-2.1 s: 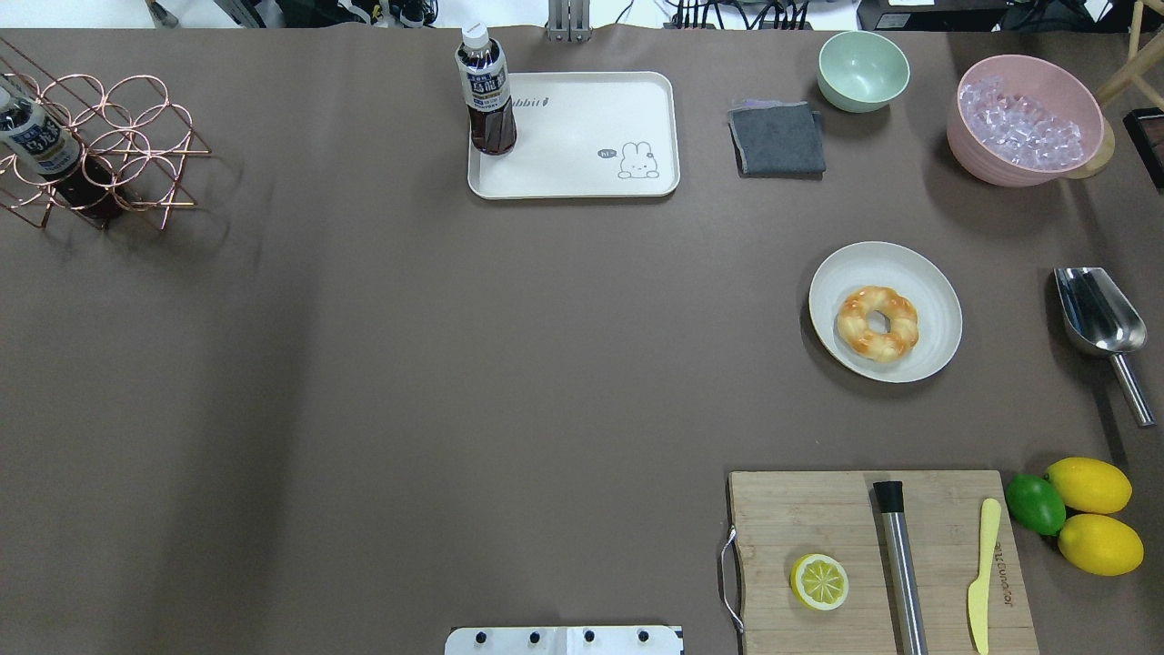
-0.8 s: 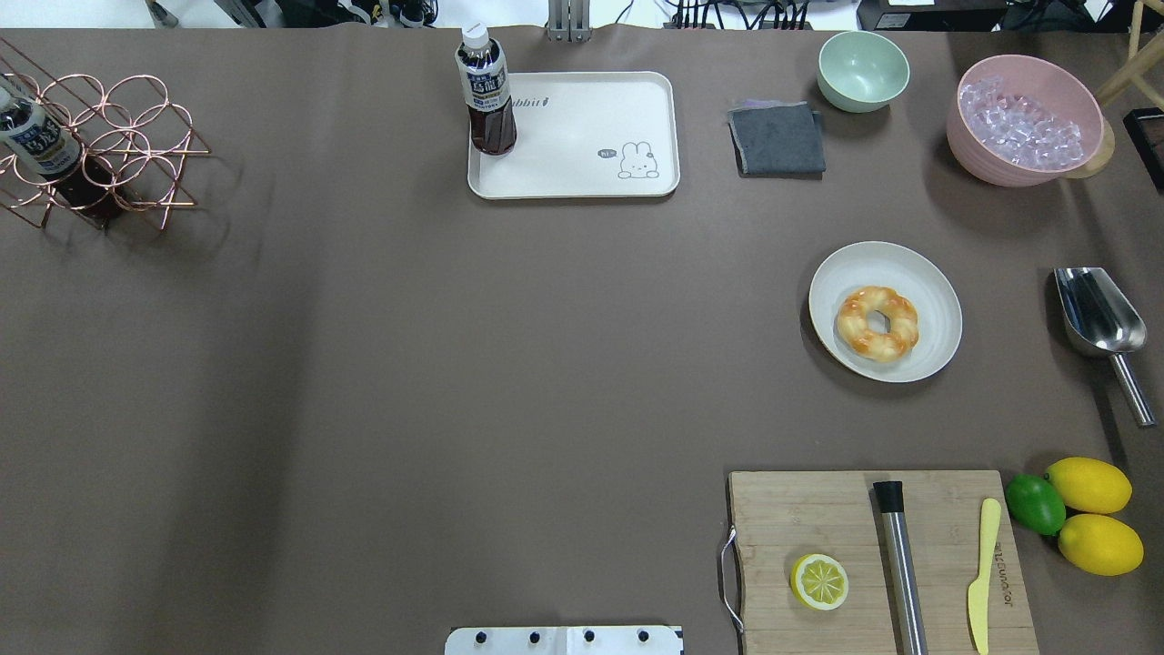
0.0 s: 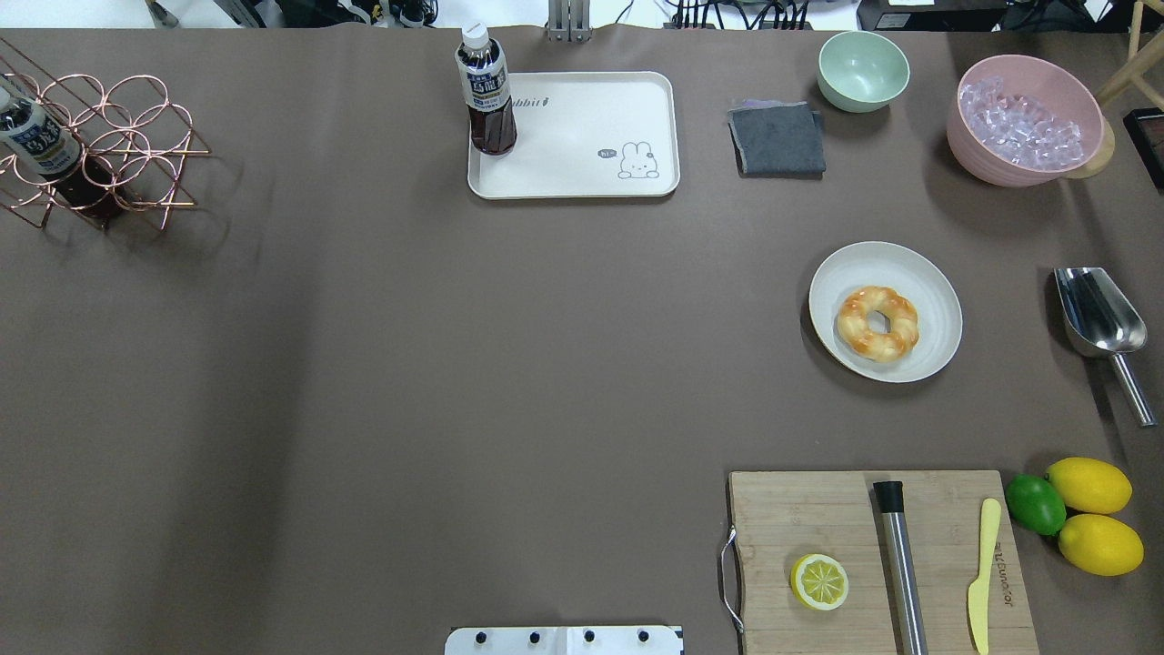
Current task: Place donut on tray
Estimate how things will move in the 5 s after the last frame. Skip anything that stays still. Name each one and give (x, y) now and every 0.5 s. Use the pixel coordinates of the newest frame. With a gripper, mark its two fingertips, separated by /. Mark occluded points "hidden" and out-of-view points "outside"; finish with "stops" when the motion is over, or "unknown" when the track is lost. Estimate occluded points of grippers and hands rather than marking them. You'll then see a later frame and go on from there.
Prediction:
white round plate: (886, 311) (886, 311) (886, 311) (886, 311) (886, 311) (886, 311) (886, 311) (884, 311) (873, 307) (846, 267) (778, 189)
golden donut: (877, 322) (877, 322) (877, 322) (877, 322) (877, 322) (877, 322) (877, 322) (877, 322) (866, 318) (839, 279) (770, 202)
black robot gripper: outside outside outside outside (1133, 283)/(1158, 295) (999, 300)/(1035, 298) (956, 312)/(982, 315) (942, 326)/(953, 328) (936, 324)/(942, 326) (912, 289)/(918, 291) (840, 210)/(845, 214)

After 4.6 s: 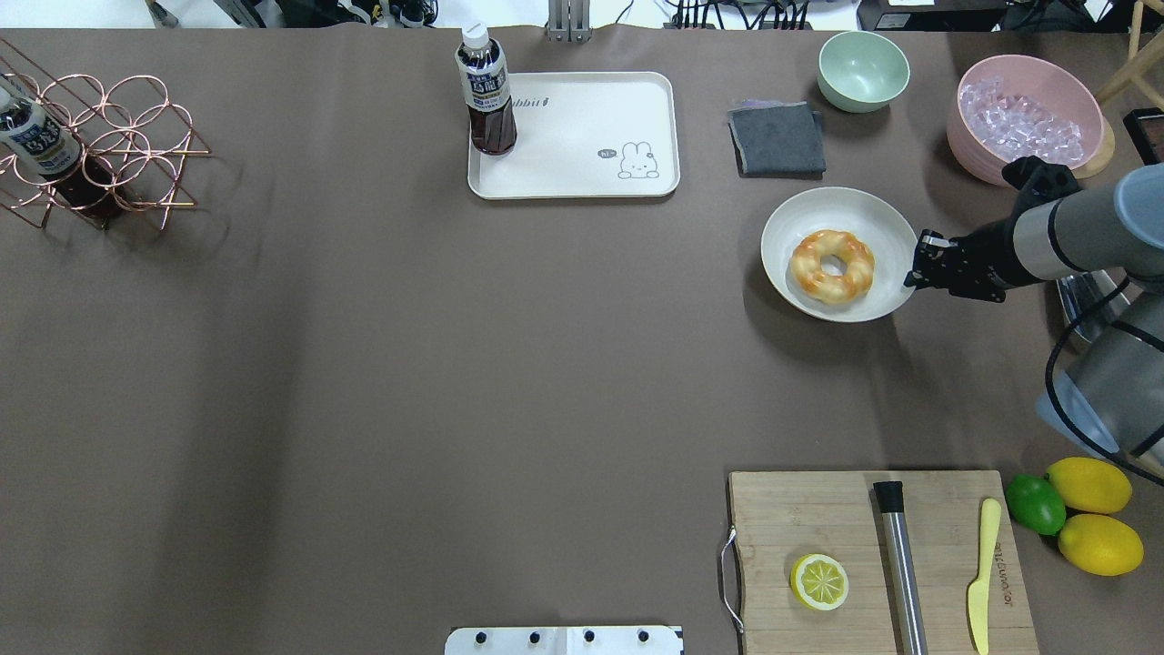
white round plate: (838, 255) (759, 168) (673, 110) (618, 105) (603, 127) stops
golden donut: (831, 267) (750, 181) (663, 119) (607, 111) (591, 134) stops
black robot gripper: (906, 278)/(911, 280) (819, 187)/(823, 192) (718, 134)/(721, 139) (653, 134)/(657, 139) (635, 157)/(640, 162) (653, 133)/(690, 179) (807, 155)/(867, 207) (931, 182)/(1002, 227) outside outside outside

